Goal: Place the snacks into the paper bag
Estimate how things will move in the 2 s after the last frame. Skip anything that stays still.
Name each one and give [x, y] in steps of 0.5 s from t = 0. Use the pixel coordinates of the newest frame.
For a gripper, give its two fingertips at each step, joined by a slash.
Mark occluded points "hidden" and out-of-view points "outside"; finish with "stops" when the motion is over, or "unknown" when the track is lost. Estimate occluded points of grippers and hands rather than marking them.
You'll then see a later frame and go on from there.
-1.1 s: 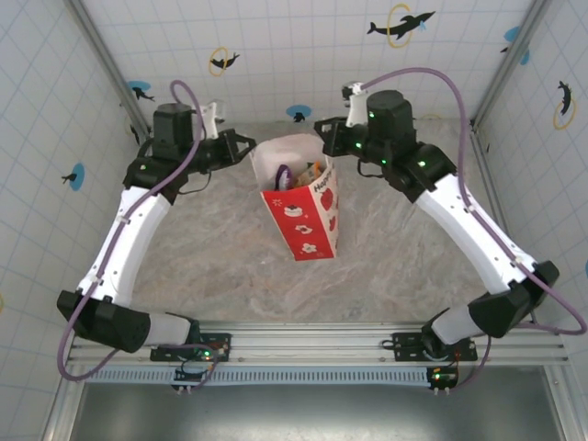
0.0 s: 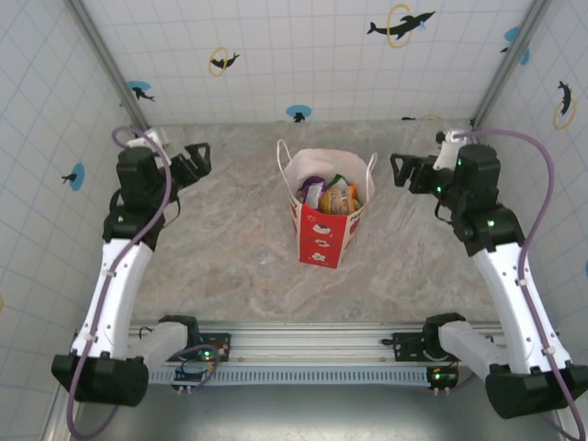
robot's left gripper: [181, 161]/[208, 146] [162, 217]/[193, 204] [163, 231]/[194, 219] stops
robot's right gripper: [393, 157]/[427, 159] [402, 211]/[434, 215] [405, 230]/[436, 234] stops

